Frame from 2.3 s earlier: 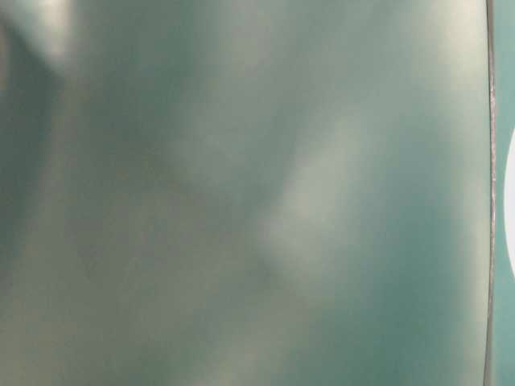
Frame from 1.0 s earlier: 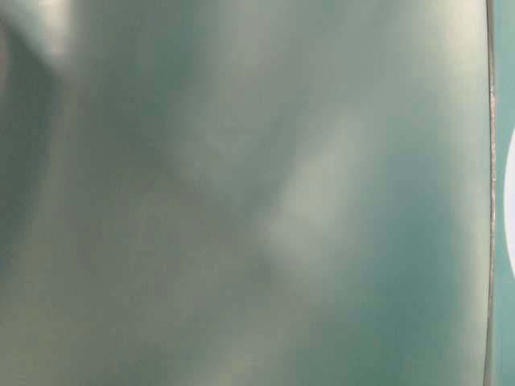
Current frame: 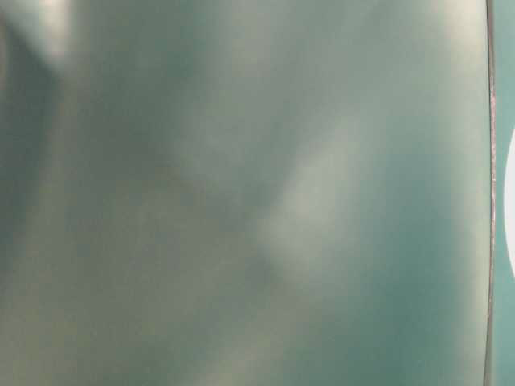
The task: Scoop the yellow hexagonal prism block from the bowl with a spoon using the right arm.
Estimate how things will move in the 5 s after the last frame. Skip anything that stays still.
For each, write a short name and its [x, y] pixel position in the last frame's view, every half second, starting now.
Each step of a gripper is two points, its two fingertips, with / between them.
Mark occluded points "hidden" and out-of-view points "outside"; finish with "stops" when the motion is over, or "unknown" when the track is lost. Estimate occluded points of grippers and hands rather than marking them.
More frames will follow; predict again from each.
red plastic spoon: hidden hidden hidden hidden hidden hidden [491, 68] [485, 78] [491, 95] [492, 95] [490, 101]
robot's right gripper: outside outside outside outside outside outside outside/[501, 5] [449, 55]/[449, 61] [491, 87]/[481, 91] outside/[512, 104] outside

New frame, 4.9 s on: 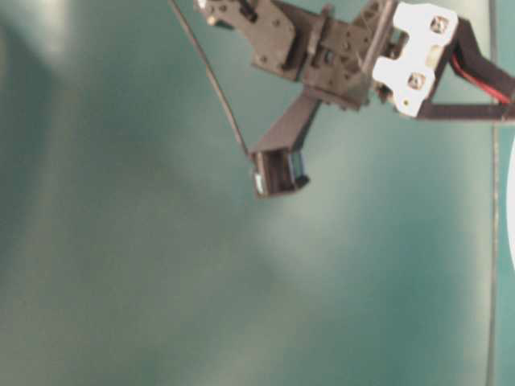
red plastic spoon: [492, 92] [483, 131] [478, 144] [482, 167] [491, 195] [488, 197] [485, 200] [484, 203] [483, 205] [483, 208] [447, 189]
robot's right gripper: outside outside outside/[510, 178] [513, 197]/[500, 189] [489, 207]/[477, 198] [480, 204]/[468, 195] [474, 204]/[463, 196] [474, 204]/[463, 196] [469, 209]/[459, 200] [468, 210]/[458, 201] [429, 179]/[423, 174]

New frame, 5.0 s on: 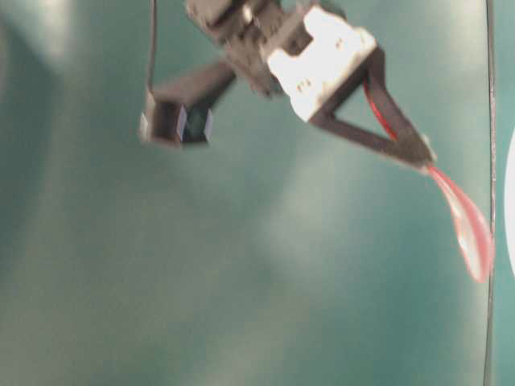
red plastic spoon: [447, 189] [423, 109] hidden hidden hidden hidden hidden hidden hidden hidden hidden
robot's right gripper: [429, 179]/[423, 174] [393, 58]/[395, 76] outside outside outside outside outside [443, 40]/[445, 46] [452, 121]/[466, 97] [482, 149]/[497, 112] outside

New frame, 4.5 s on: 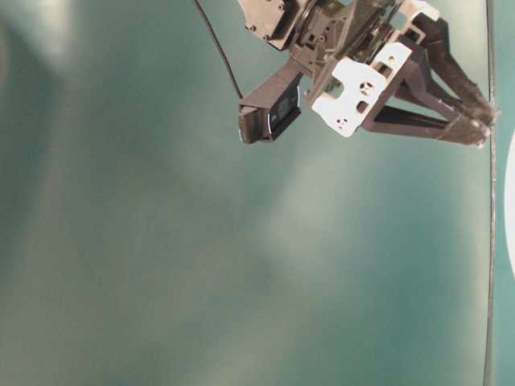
white bowl: [511, 203] [511, 203] [511, 203] [510, 203] [501, 164] [495, 100] [492, 66] [496, 58] [505, 59] stops
robot's right gripper: [484, 148]/[498, 111] outside outside outside [502, 125]/[507, 105] [490, 56]/[496, 37] outside outside [510, 1]/outside [489, 19]/outside [416, 92]/[413, 71]

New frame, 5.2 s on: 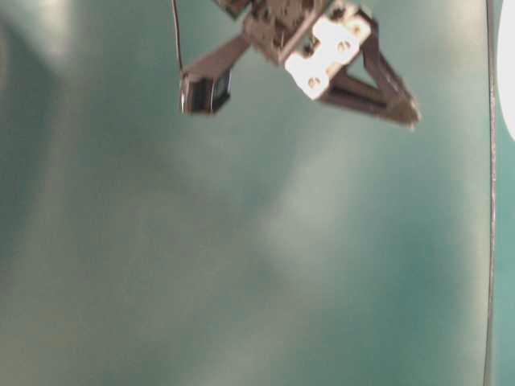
robot's right gripper: [414, 131]/[409, 109] [472, 268]/[455, 235] outside outside outside outside outside outside/[510, 279] [498, 156]/[488, 142] [502, 91]/[490, 79] [486, 91]/[476, 73]

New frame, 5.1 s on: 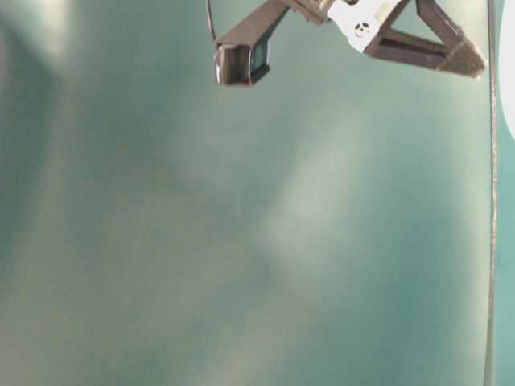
white bowl: [508, 60] [508, 60] [508, 60] [505, 64] [502, 68] [499, 72] [496, 122] [497, 177] [505, 189] [507, 195] [508, 198]
robot's right gripper: [482, 84]/[473, 66] [482, 28]/[474, 10] [509, 7]/outside outside outside [502, 23]/[504, 9] [490, 84]/[494, 67] [490, 135]/[496, 115] [513, 145]/outside outside outside

